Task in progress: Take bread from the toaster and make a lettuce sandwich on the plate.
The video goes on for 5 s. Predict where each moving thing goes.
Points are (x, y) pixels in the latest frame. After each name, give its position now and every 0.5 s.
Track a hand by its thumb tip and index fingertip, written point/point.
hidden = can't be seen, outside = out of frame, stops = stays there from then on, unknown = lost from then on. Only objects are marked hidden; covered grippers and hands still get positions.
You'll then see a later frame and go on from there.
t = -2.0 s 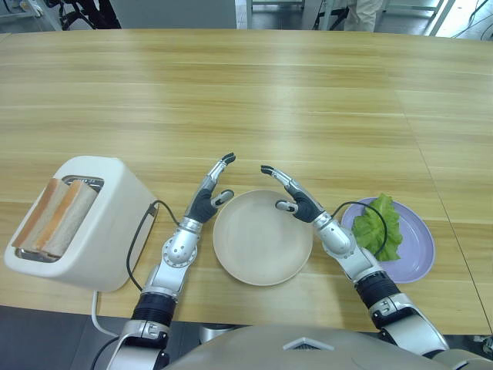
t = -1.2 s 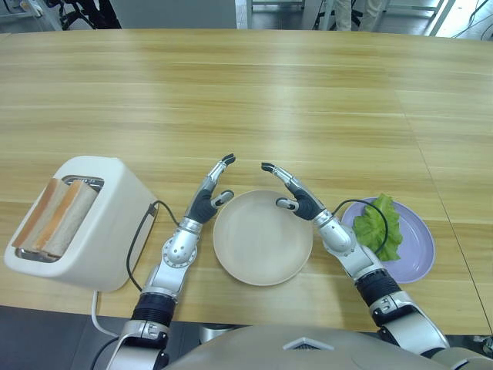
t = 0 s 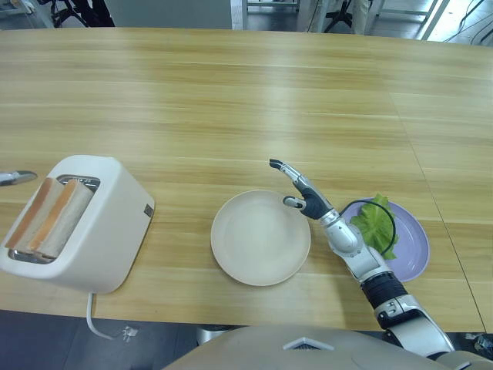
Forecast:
white bread slice: (42, 221) (39, 224) (39, 224) (40, 224) (40, 223) (35, 217) (28, 205) (21, 176) (11, 126) (102, 85) (215, 158)
white bread slice: (62, 224) (62, 225) (63, 225) (66, 226) (63, 226) (61, 225) (61, 225) (62, 224) (64, 222) (69, 218) (71, 217)
left robot hand: (36, 176)/(0, 127) (58, 195)/(27, 148) (62, 204)/(38, 162) (62, 211)/(43, 176) (56, 211)/(40, 184) (49, 204)/(32, 182) (37, 188)/(17, 167) (25, 161)/(5, 138) (18, 119)/(1, 94) (112, 78)/(102, 44) (229, 147)/(230, 125)
right robot hand: (284, 200)/(270, 164) (288, 200)/(273, 163) (290, 200)/(275, 163) (289, 200)/(274, 164) (288, 200)/(274, 164) (288, 200)/(273, 164) (287, 200)/(272, 164) (285, 201)/(271, 164) (283, 201)/(269, 165) (329, 170)/(320, 127) (386, 143)/(388, 86)

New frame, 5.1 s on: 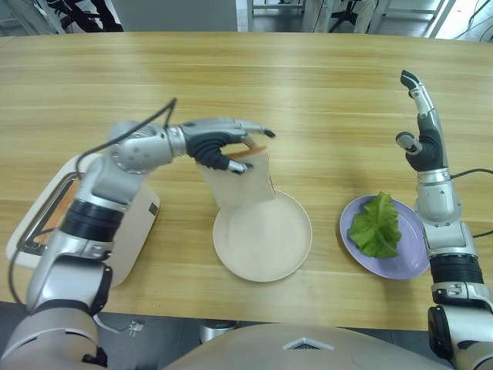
white bread slice: (237, 178) (252, 222) (261, 238) (265, 242) (267, 243) (269, 244) (267, 244) (264, 243) stops
green lettuce leaf: (375, 227) (375, 227) (375, 227) (378, 229) (381, 232) (384, 234) (381, 232) (377, 230) (375, 227) (375, 218) (377, 206)
purple plate: (387, 237) (387, 237) (387, 237) (390, 240) (393, 243) (395, 244) (394, 242) (390, 238) (387, 236) (386, 227) (390, 214)
left robot hand: (252, 166)/(256, 148) (267, 208)/(271, 194) (277, 221)/(281, 210) (256, 184)/(261, 166) (227, 136)/(233, 108) (211, 111)/(217, 75) (214, 120)/(220, 79) (216, 125)/(223, 82) (217, 128)/(223, 85) stops
right robot hand: (398, 138)/(401, 79) (389, 140)/(393, 82) (382, 143)/(384, 86) (386, 166)/(384, 120) (393, 195)/(386, 162) (392, 213)/(383, 179) (383, 226)/(375, 178) (384, 247)/(370, 198) (380, 252)/(366, 204) (373, 246)/(363, 209) (375, 230)/(367, 213)

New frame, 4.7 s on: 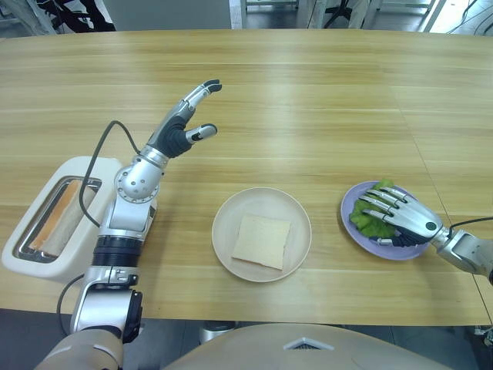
green lettuce leaf: (375, 212) (379, 203) (365, 193) (351, 183) (337, 173) (279, 202) (261, 221) (257, 230) (257, 236) stops
purple plate: (386, 220) (393, 210) (393, 210) (393, 210) (393, 210) (393, 210) (393, 210) (393, 210) (393, 210) (389, 209) (387, 209)
left robot hand: (216, 129)/(221, 87) (217, 131)/(222, 89) (218, 131)/(223, 89) (220, 131)/(224, 89) (221, 131)/(225, 89) (220, 129)/(224, 87) (221, 126)/(225, 84) (221, 126)/(226, 84) (224, 124)/(229, 75) (162, 122)/(145, 57) (108, 168)/(82, 119)
right robot hand: (371, 240)/(363, 210) (377, 224)/(370, 215) (365, 214)/(358, 204) (353, 203)/(346, 192) (341, 192)/(334, 180) (289, 218)/(277, 210) (275, 237)/(262, 228) (274, 248)/(261, 238) (287, 276)/(244, 230) (298, 269)/(255, 211) (298, 262)/(258, 204)

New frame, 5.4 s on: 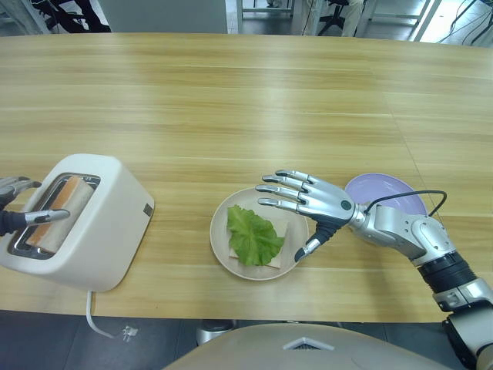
white bread slice: (63, 221) (63, 221) (60, 212) (57, 203) (52, 159) (127, 146) (221, 173) (257, 206) (266, 229) (268, 234) (266, 233)
purple plate: (387, 210) (387, 210) (387, 210) (387, 210) (387, 210) (388, 209) (390, 208) (395, 210) (398, 213) (402, 217) (403, 218)
left robot hand: (69, 214)/(41, 184) (83, 219)/(55, 183) (72, 207)/(50, 177) (60, 194)/(45, 172) (48, 150)/(33, 123) (124, 137)/(115, 110) (220, 160)/(220, 140) (256, 186)/(261, 173) (267, 210)/(272, 198) (269, 217)/(273, 206) (272, 205)/(276, 192)
right robot hand: (296, 260)/(258, 201) (295, 259)/(258, 200) (294, 258)/(257, 200) (293, 258)/(257, 199) (292, 254)/(256, 195) (307, 236)/(278, 175) (323, 231)/(302, 181) (330, 237)/(310, 195) (334, 245)/(308, 200) (333, 256)/(298, 208) (324, 262)/(286, 217)

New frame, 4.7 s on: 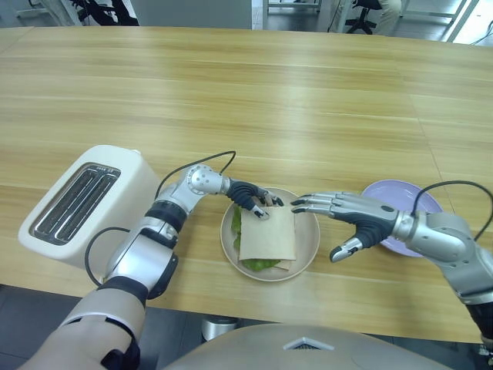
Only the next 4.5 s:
white bread slice: (268, 244) (265, 244) (262, 245) (260, 245) (260, 246) (259, 245) (259, 244) (263, 212) (267, 170) (267, 156)
white bread slice: (268, 233) (265, 233) (262, 234) (260, 234) (259, 233) (257, 231) (257, 231) (262, 200) (267, 160) (267, 146)
green lettuce leaf: (258, 238) (255, 237) (253, 236) (251, 236) (249, 237) (248, 236) (248, 236) (253, 205) (259, 165) (260, 152)
beige plate: (270, 234) (267, 234) (264, 234) (262, 235) (261, 236) (260, 234) (260, 234) (264, 203) (269, 165) (270, 151)
purple plate: (404, 218) (403, 218) (402, 217) (401, 217) (400, 217) (398, 214) stops
left robot hand: (267, 216)/(271, 205) (276, 198)/(279, 184) (284, 180)/(288, 163) (266, 173)/(274, 145) (210, 183)/(229, 132) (189, 250)/(197, 234) (204, 272)/(210, 266) (226, 248)/(230, 246) (246, 204)/(248, 200) (250, 188)/(251, 183)
right robot hand: (331, 260)/(292, 210) (319, 263)/(282, 221) (308, 267)/(271, 232) (305, 265)/(266, 230) (317, 253)/(269, 207) (332, 271)/(303, 244) (316, 277)/(305, 269) (300, 249)/(295, 246) (289, 210)/(284, 205) (286, 198)/(282, 193)

